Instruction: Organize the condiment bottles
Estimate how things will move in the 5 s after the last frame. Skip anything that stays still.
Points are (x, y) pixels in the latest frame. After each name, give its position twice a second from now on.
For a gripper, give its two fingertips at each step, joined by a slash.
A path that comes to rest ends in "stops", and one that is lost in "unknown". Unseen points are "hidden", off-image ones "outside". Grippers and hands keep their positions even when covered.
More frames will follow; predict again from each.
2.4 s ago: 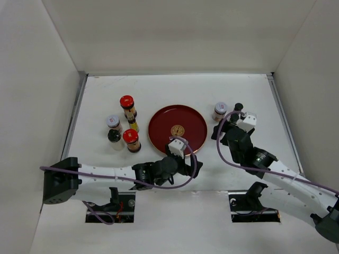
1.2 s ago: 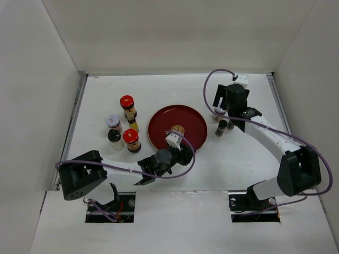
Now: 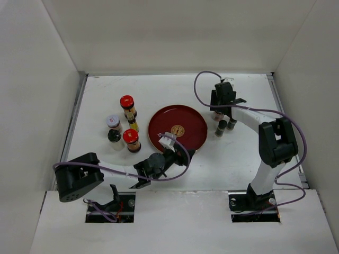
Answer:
white-lidded jar: (220, 112) (198, 111) (185, 111) stops
small yellow-label bottle: (132, 122) (132, 122) (132, 122) (132, 122) hidden (132, 122) (132, 122) (132, 122) (135, 121) (158, 114) (170, 110)
robot's left gripper: (184, 145)/(195, 149) (179, 139)/(191, 143) (183, 141)/(184, 142) (149, 132)/(153, 132) (123, 115)/(140, 110) (123, 110)/(137, 104) (123, 115)/(133, 111) (126, 117)/(132, 114) (126, 115)/(132, 113) (149, 98)/(155, 96) (171, 102)/(176, 102)
robot's right gripper: (215, 106)/(227, 107) (192, 103)/(204, 102) (181, 108)/(192, 107) (177, 102)/(193, 100) (195, 107)/(197, 107) (192, 120)/(198, 120) (189, 122)/(194, 121) (188, 123)/(194, 122) (186, 122)/(194, 122) (189, 122)/(199, 122) (193, 120)/(203, 121)

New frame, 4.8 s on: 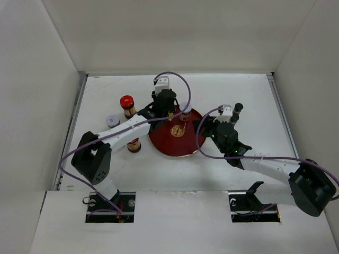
robot's left gripper: (164, 102)/(170, 102) (170, 101)/(176, 101) (167, 98)/(181, 97) (145, 99)/(162, 96) (115, 136)/(132, 130) (124, 140)/(142, 137) (127, 137)/(141, 135) (126, 136)/(140, 134) (134, 119)/(149, 118) (154, 114)/(167, 114) (155, 111)/(170, 110)

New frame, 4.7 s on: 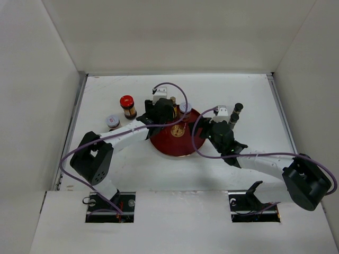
red-lidded sauce jar: (128, 107) (128, 107) (128, 107) (128, 107) (129, 107) (133, 109) (146, 116) (170, 121) (178, 121) stops
robot's left gripper: (154, 112)/(167, 112) (149, 103)/(167, 101) (115, 100)/(131, 92) (120, 104)/(135, 98) (122, 104)/(134, 99) (123, 97)/(137, 92) (139, 111)/(154, 110) (167, 119)/(181, 121) (172, 112)/(185, 114) (170, 102)/(187, 104) (120, 120)/(139, 115)
robot's right gripper: (189, 123)/(203, 123) (189, 123)/(203, 123) (191, 123)/(200, 123) (190, 122)/(201, 122) (190, 122)/(201, 122) (190, 122)/(201, 122) (193, 120)/(204, 120) (202, 116)/(214, 118) (202, 116)/(214, 118) (202, 116)/(214, 118) (204, 118)/(209, 119)

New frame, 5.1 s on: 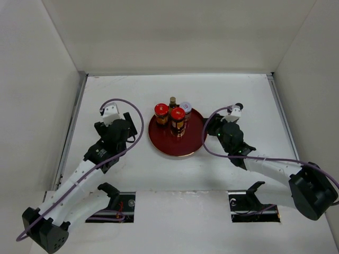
robot's left gripper: (111, 129)/(129, 124) (107, 140)/(123, 132) (107, 140)/(120, 133) (118, 135)/(129, 131) (150, 124)/(162, 123) (152, 126)/(164, 125) (142, 119)/(160, 115) (107, 127)/(122, 116) (106, 127)/(120, 117) (107, 126)/(117, 119) (117, 134)/(129, 129)
robot's right gripper: (202, 118)/(209, 119) (199, 120)/(209, 121) (195, 121)/(206, 122) (195, 121)/(206, 122) (195, 122)/(205, 123) (195, 122)/(206, 123) (195, 122)/(206, 123) (194, 122)/(206, 123) stops

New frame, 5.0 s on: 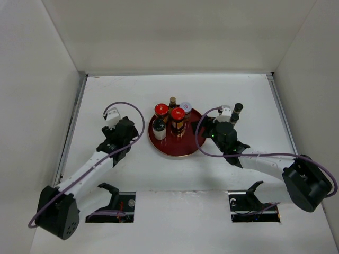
small black-capped spice bottle: hidden hidden hidden hidden (221, 128) (221, 128) (221, 128) hidden hidden (184, 132) (184, 132)
robot's left gripper: (117, 135)/(129, 129) (142, 143)/(156, 144) (164, 136)/(177, 138) (163, 136)/(176, 138) (165, 134)/(184, 138) (140, 126)/(158, 125) (123, 134)/(139, 127) stops
robot's right gripper: (191, 122)/(204, 123) (192, 122)/(204, 123) (195, 119)/(207, 120) (198, 117)/(210, 118) (212, 117)/(224, 120) (217, 126)/(231, 129) (219, 124)/(228, 126) (218, 117)/(227, 118) (187, 126)/(195, 125) (179, 131)/(191, 129) (204, 111)/(218, 113)

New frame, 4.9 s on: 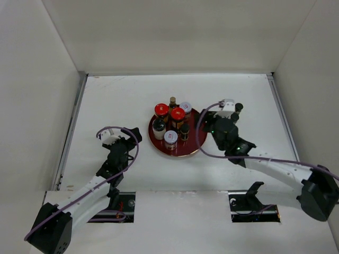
small black-capped spice bottle: (233, 122) (233, 122) (233, 122) (219, 120) (204, 121) (196, 120) stops
small black-capped spice bottle: (237, 111) (237, 111) (237, 111) hidden (237, 111) (237, 111) hidden hidden hidden (207, 126) (201, 132)
robot's right gripper: (195, 114)/(210, 115) (230, 115)/(244, 121) (230, 115)/(239, 119) (220, 109)/(228, 112) (199, 113)/(207, 114) (190, 114)/(203, 114) (211, 102)/(226, 105) (233, 101)/(247, 107) (235, 105)/(243, 108) (217, 113)/(225, 115) (197, 128)/(205, 127)

